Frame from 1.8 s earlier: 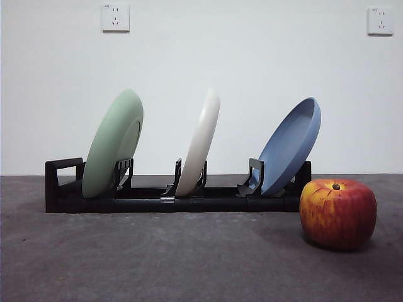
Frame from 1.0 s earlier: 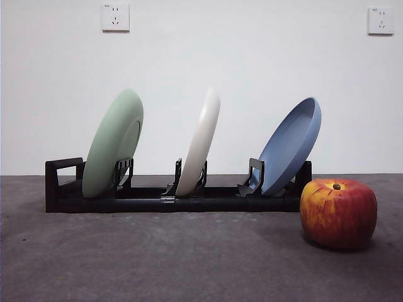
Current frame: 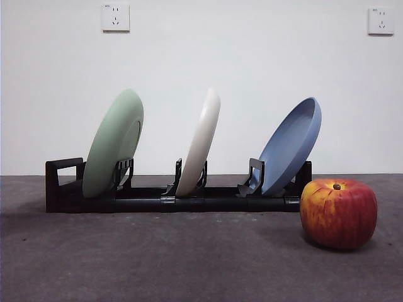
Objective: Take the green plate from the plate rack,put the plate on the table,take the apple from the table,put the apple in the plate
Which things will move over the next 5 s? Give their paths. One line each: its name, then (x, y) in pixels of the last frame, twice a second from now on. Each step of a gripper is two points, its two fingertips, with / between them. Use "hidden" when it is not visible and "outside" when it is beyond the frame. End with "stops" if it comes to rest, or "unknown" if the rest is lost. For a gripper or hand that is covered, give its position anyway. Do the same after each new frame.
green plate: (113, 143) (113, 143) (113, 143) (113, 143) (113, 143) (113, 143) (121, 136) (135, 72) hidden (78, 14) (79, 150)
left gripper: outside outside outside outside (105, 83)/(149, 73) (109, 109)/(151, 100) (134, 99)/(150, 101) (150, 31)/(160, 36) outside outside (120, 166)/(131, 178)

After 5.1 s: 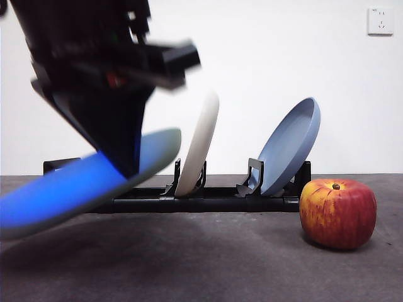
green plate: (79, 186) (101, 238) stops
red and yellow apple: (338, 214) (338, 214) (338, 214) (338, 214) (338, 214) (338, 214) (329, 215) (333, 216) (269, 120) (156, 58) (117, 189)
left gripper: (120, 166)/(131, 178) (143, 248)/(156, 263) (124, 253)/(159, 284) (137, 79)/(177, 79) outside outside outside outside outside outside outside
right gripper: outside outside outside outside outside (323, 106)/(385, 131) (307, 202)/(365, 203) (317, 211)/(368, 208) (254, 109)/(304, 114) (139, 47)/(189, 61) (96, 178)/(154, 180)

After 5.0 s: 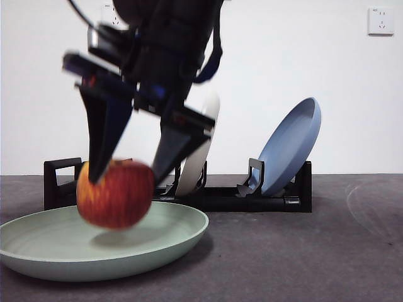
red and yellow apple: (115, 194) (114, 214) (115, 214) (110, 215) stops
right gripper: (94, 183)/(152, 185) (91, 204)/(151, 206) (82, 202)/(159, 207) (93, 129)/(173, 147) (108, 50)/(183, 84) outside outside outside outside outside outside

